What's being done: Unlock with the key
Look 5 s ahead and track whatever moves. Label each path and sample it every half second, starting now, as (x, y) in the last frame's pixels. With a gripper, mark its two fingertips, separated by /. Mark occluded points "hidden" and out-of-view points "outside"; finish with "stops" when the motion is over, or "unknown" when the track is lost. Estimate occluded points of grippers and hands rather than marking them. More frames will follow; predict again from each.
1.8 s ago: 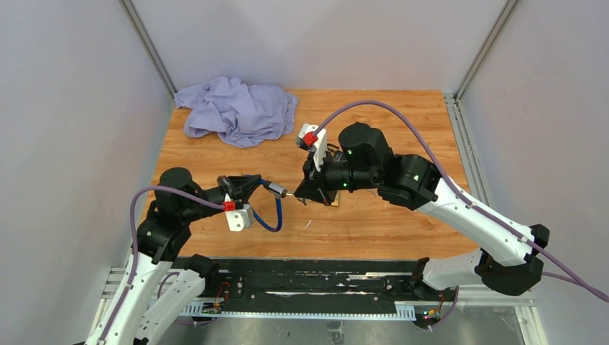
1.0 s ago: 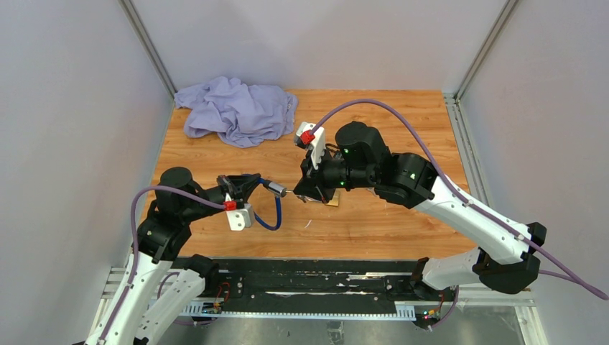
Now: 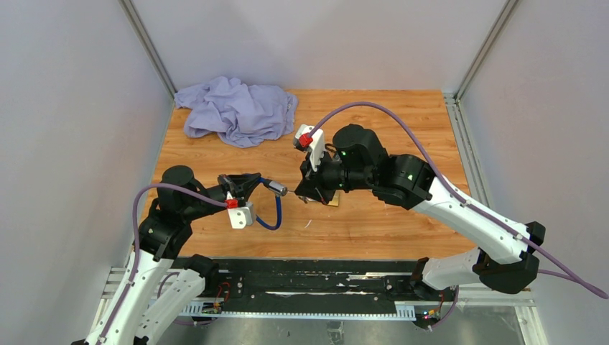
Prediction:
blue cable lock: (267, 202) (267, 202) (267, 202) (267, 202) (267, 201) (264, 199) (263, 197) (262, 196) (259, 193) (264, 194) (264, 194)
small cable lock keys: (299, 195) (299, 195) (299, 195) (297, 195) (296, 195) (294, 195) (291, 193) stops
robot's right gripper: (295, 192)/(296, 191) (295, 192)/(296, 191) (295, 191)/(295, 191) (293, 190)/(294, 189) (294, 192)/(294, 191) (290, 190)/(290, 189) (286, 187)/(287, 186) (282, 187)/(283, 187) (278, 185)/(279, 184) (291, 190)/(299, 179) (290, 186)/(293, 179)

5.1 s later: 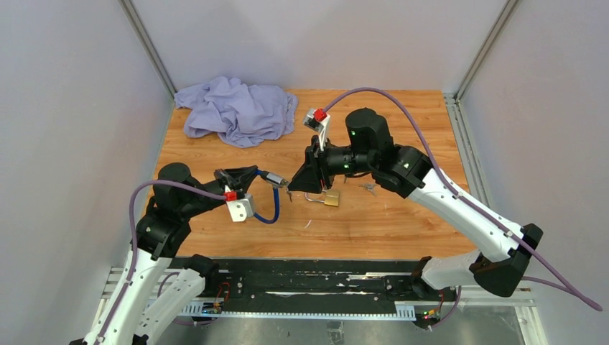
blue cable lock: (265, 194) (262, 194) (254, 191) (257, 191) (257, 183) (253, 182) (255, 192) (257, 202) stops
small cable lock keys: (289, 191) (286, 191) (284, 193) (281, 193) (289, 181) (293, 171) (294, 165) (295, 160) stops
robot's left gripper: (258, 169)/(258, 170) (257, 170)/(258, 171) (254, 171)/(254, 172) (251, 170)/(252, 171) (251, 157)/(251, 158) (259, 151)/(259, 152) (263, 156)/(264, 157) (262, 140)/(265, 160) (255, 126)/(264, 151) (240, 122)/(255, 146) (236, 126)/(252, 150)
robot's right gripper: (288, 187)/(292, 181) (287, 189)/(287, 188) (283, 191)/(284, 191) (282, 191)/(282, 191) (283, 181)/(283, 181) (321, 169)/(337, 169) (349, 177)/(371, 177) (359, 186)/(379, 187) (360, 182)/(373, 185) (367, 183)/(370, 183) (368, 187)/(369, 187)

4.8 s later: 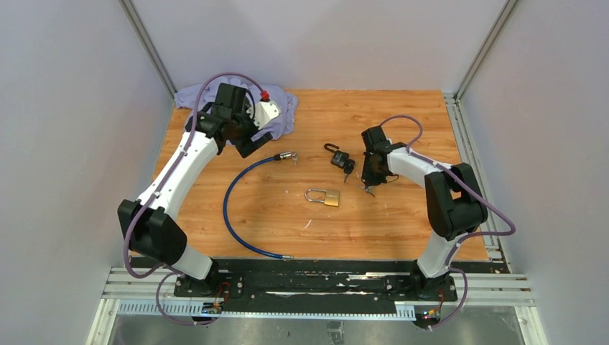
silver keys on a ring: (367, 189) (365, 191) (366, 192) (368, 191) (368, 190) (360, 187) (332, 185) (304, 185) (289, 185) stops
robot's left gripper: (235, 122)/(251, 147) (245, 135)/(261, 158) (250, 144)/(266, 166) (247, 143)/(263, 165) (245, 140)/(261, 163) (246, 140)/(262, 163) (272, 169)/(280, 190) (287, 182)/(285, 207) (288, 185)/(287, 199) (291, 191)/(290, 200) (290, 192)/(290, 194)
robot's right gripper: (368, 184)/(368, 184) (365, 180)/(366, 180) (363, 188)/(374, 189) (365, 189)/(372, 190) (367, 189)/(369, 189) (364, 186)/(364, 186) (329, 177)/(329, 177) (298, 175)/(298, 175) (287, 178)/(287, 178) (286, 175)/(287, 175) (289, 174)/(290, 174)

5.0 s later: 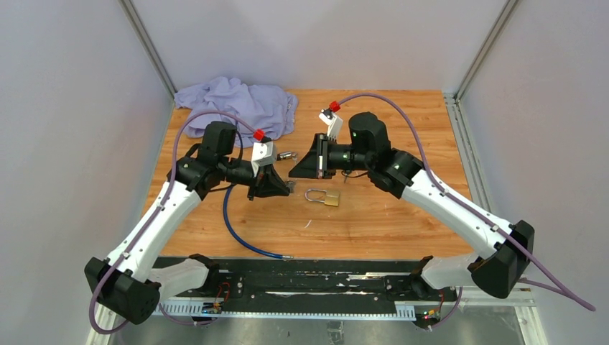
silver keys on a ring: (290, 185) (286, 182) (259, 186) (265, 192) (268, 197) (267, 197) (275, 197) (289, 198) (297, 203) stops
robot's left gripper: (290, 192)/(289, 193) (284, 183)/(284, 183) (258, 171)/(258, 171) (268, 175)/(268, 175) (267, 169)/(267, 169) (266, 168)/(266, 168) (265, 165)/(265, 166) (259, 152)/(258, 172) (276, 177)/(277, 197) (288, 184)/(289, 198) (291, 191)/(291, 198)
robot's right gripper: (289, 174)/(290, 174) (290, 176)/(294, 176) (288, 174)/(298, 173) (277, 174)/(281, 172) (267, 187)/(268, 184) (261, 189)/(261, 188) (266, 189)/(266, 189) (287, 190)/(287, 189) (296, 199)/(296, 199) stops

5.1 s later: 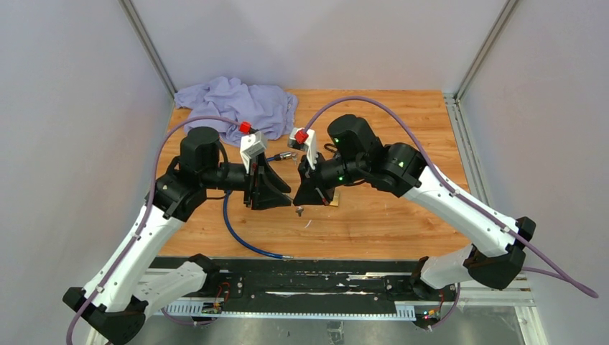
silver keys on a ring: (297, 207) (325, 210) (311, 211) (302, 206) (304, 207) (304, 205) (304, 198) (307, 187) (303, 180) (303, 176) (302, 174)
robot's left gripper: (290, 190)/(291, 201) (293, 181)/(294, 202) (296, 193)/(295, 208) (299, 193)/(299, 198) (298, 193)/(299, 200) (298, 196)/(299, 196) (298, 187)/(298, 187) (298, 175)/(299, 175) (298, 172)/(298, 172) stops
robot's right gripper: (294, 203)/(294, 202) (319, 205)/(319, 204) (306, 206)/(306, 205) (300, 202)/(301, 201) (300, 201)/(300, 200) (300, 201)/(300, 200) (299, 198)/(302, 192) (300, 181)/(303, 176) (297, 175)/(298, 173) (298, 179)/(298, 176) (303, 176)/(305, 171)

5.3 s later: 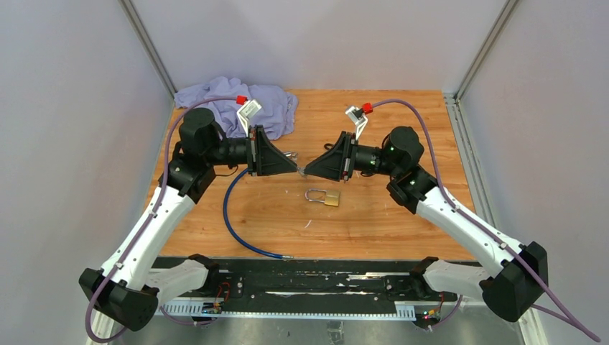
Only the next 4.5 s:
silver keys on a ring: (302, 172) (302, 174) (302, 173) (303, 172) (301, 173) (337, 170) (368, 176) (372, 175) stops
robot's left gripper: (296, 167)/(296, 167) (296, 167)/(296, 167) (296, 165)/(296, 165) (295, 164)/(295, 164) (290, 162)/(294, 170) (281, 155)/(293, 171) (314, 173)/(317, 194) (320, 180)/(322, 203) (327, 186)/(327, 208) (333, 196)/(333, 212)
robot's right gripper: (305, 168)/(306, 166) (304, 165)/(304, 164) (302, 164)/(302, 164) (301, 162)/(301, 162) (301, 168)/(301, 167) (339, 166)/(340, 166) (371, 172)/(372, 172) stops

